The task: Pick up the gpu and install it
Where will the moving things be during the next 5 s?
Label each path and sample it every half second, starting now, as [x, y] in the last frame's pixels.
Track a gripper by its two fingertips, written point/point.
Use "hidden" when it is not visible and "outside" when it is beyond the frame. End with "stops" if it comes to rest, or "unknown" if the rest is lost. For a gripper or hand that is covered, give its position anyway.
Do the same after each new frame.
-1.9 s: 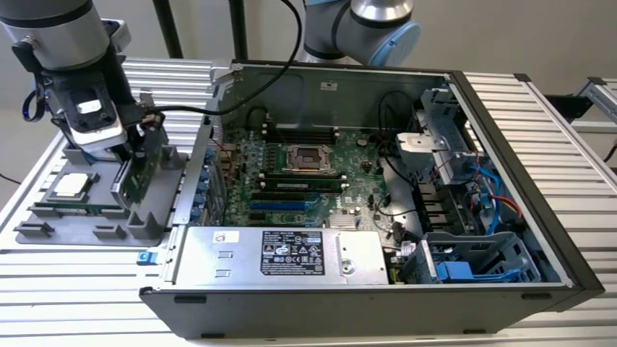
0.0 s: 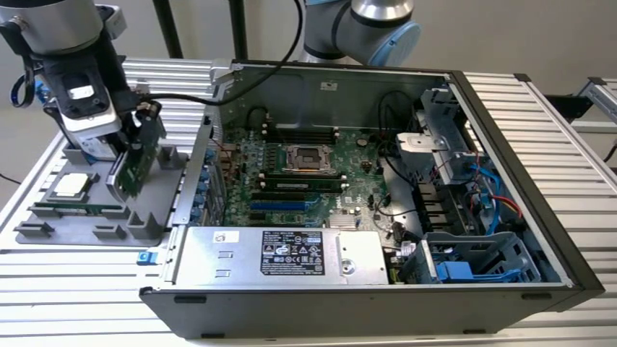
green graphics card: [135, 161] [134, 158] [132, 155] [131, 152] [130, 149] [129, 145] [127, 142] [125, 138] [124, 134] [122, 131] [120, 127]
gripper: [130, 157]/[130, 157] [129, 155]/[129, 155] [127, 153]/[127, 153] [126, 150]/[126, 150] [125, 148]/[125, 148] [123, 144]/[123, 144] [122, 141]/[122, 141] [120, 138]/[120, 138] [118, 135]/[118, 135] [117, 131]/[117, 131] [115, 127]/[115, 127]

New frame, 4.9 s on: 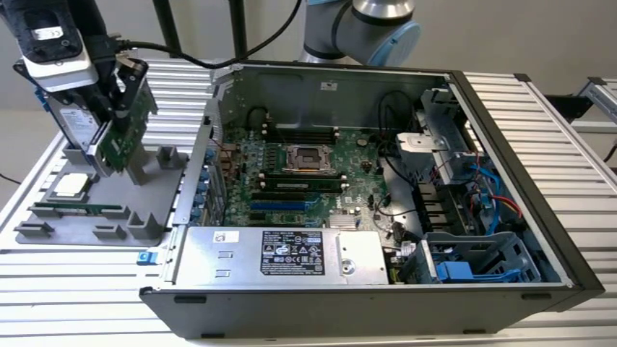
green graphics card: [121, 128] [119, 124] [117, 120] [115, 116] [113, 112] [111, 108] [109, 103] [107, 98] [104, 94] [102, 89] [99, 84]
gripper: [115, 128]/[115, 128] [113, 124]/[113, 124] [110, 119]/[110, 119] [108, 115]/[108, 115] [106, 111]/[106, 111] [104, 107]/[104, 107] [102, 102]/[102, 102] [99, 97]/[99, 97] [97, 92]/[97, 92] [94, 87]/[94, 87] [92, 82]/[92, 82]

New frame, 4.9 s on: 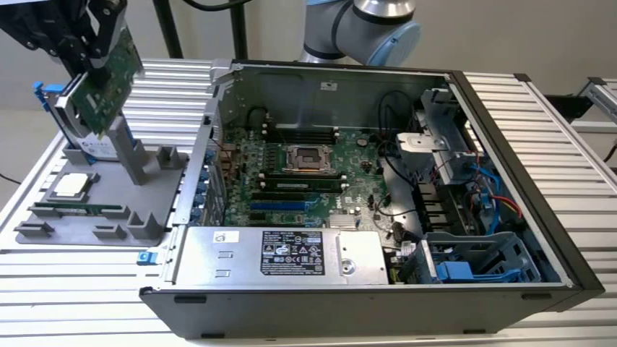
green graphics card: [99, 85] [97, 82] [97, 80] [99, 80] [101, 79] [104, 79] [110, 80] [116, 80] [121, 80] [125, 80] [130, 80]
gripper: [92, 83]/[92, 83] [90, 78]/[90, 78] [90, 78]/[90, 78] [90, 78]/[90, 78] [94, 78]/[94, 78] [99, 78]/[99, 78] [105, 79]/[105, 79] [110, 79]/[110, 79] [115, 79]/[115, 79] [120, 79]/[120, 79] [125, 79]/[125, 79]

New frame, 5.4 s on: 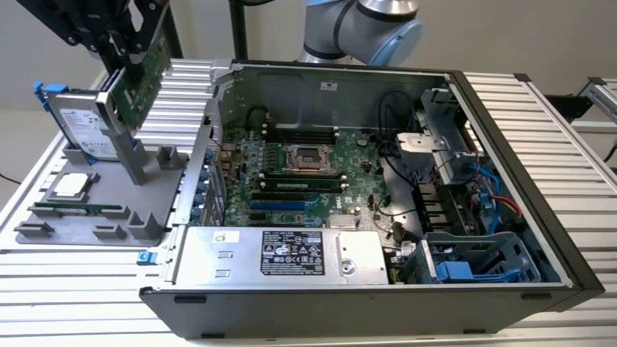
green graphics card: [134, 80] [138, 80] [143, 80] [148, 80] [153, 80] [158, 81] [163, 81] [169, 81] [175, 81] [181, 81] [186, 81]
gripper: [128, 79]/[128, 79] [133, 80]/[133, 80] [138, 80]/[138, 80] [143, 80]/[143, 80] [148, 80]/[148, 80] [154, 80]/[154, 80] [159, 80]/[159, 80] [165, 81]/[165, 81] [171, 81]/[171, 81] [176, 81]/[176, 81] [182, 81]/[182, 81]

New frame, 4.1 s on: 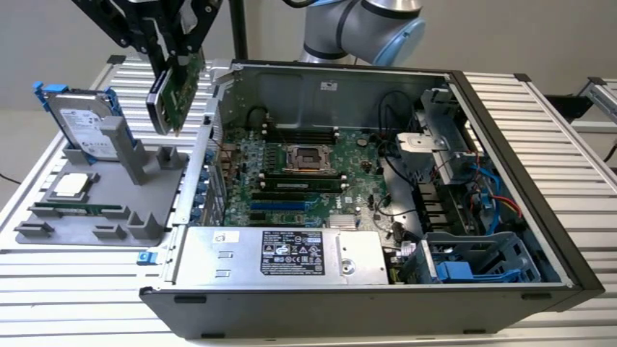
green graphics card: [176, 81] [182, 81] [187, 81] [193, 81] [198, 81] [204, 81] [210, 82] [216, 82] [222, 82] [228, 82] [234, 82]
gripper: [172, 81]/[172, 81] [178, 81]/[178, 81] [183, 81]/[183, 81] [190, 81]/[190, 81] [196, 82]/[196, 82] [201, 82]/[201, 82] [207, 82]/[207, 82] [213, 82]/[213, 82] [219, 82]/[219, 82] [225, 82]/[225, 82] [231, 83]/[231, 83]

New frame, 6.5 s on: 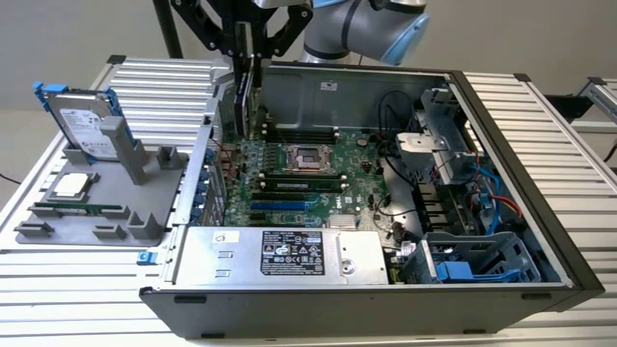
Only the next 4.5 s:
green graphics card: [252, 83] [258, 83] [264, 83] [270, 83] [276, 83] [282, 84] [288, 84] [295, 84] [301, 84] [306, 84]
gripper: [248, 83]/[248, 83] [255, 83]/[255, 83] [262, 84]/[262, 84] [268, 84]/[268, 84] [274, 84]/[274, 84] [280, 84]/[280, 84] [286, 84]/[286, 84] [293, 84]/[293, 84] [299, 85]/[299, 85] [305, 85]/[305, 85]

